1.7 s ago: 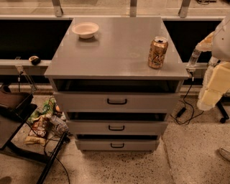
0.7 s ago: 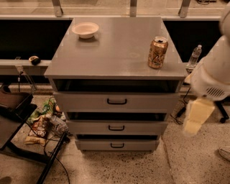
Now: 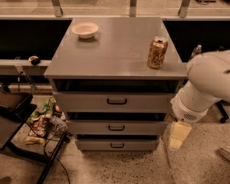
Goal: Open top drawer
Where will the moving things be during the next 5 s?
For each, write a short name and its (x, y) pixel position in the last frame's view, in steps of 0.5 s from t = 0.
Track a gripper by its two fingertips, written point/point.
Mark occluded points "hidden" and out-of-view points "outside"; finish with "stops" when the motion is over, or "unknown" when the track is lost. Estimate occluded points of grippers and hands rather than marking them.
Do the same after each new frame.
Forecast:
grey drawer with black handle: (117, 96) (117, 96) (117, 96) (117, 96) (117, 96) (117, 98) (117, 100) (117, 101) (117, 102) (117, 102) (117, 105)
white gripper with yellow fingers: (173, 149)/(172, 139) (165, 143)/(165, 134) (160, 137)/(160, 128) (156, 130)/(156, 121) (152, 123)/(152, 115) (155, 122)/(154, 114) (158, 121)/(157, 113) (161, 123)/(159, 114) (162, 133)/(161, 121) (162, 135)/(160, 124) (163, 138)/(161, 127)

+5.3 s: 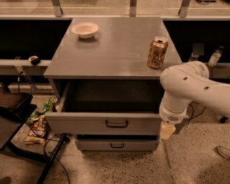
grey drawer with black handle: (116, 107) (116, 113) (116, 114) (116, 114) (116, 113) (116, 116) (116, 120) (116, 125) (117, 129) (117, 132) (117, 134)
white gripper with yellow fingers: (164, 139)/(162, 129) (166, 138)/(164, 130) (166, 139)/(164, 130) (165, 144)/(164, 134) (167, 153)/(165, 140) (172, 161)/(170, 150) (175, 155)/(173, 147) (178, 163)/(175, 154) (185, 171)/(182, 162) (189, 178)/(186, 169) (193, 183)/(189, 175)

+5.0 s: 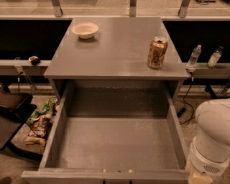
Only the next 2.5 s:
white gripper with yellow fingers: (193, 183)/(189, 175) (197, 183)/(191, 179) (199, 183)/(194, 181) (201, 183)/(196, 182) outside outside

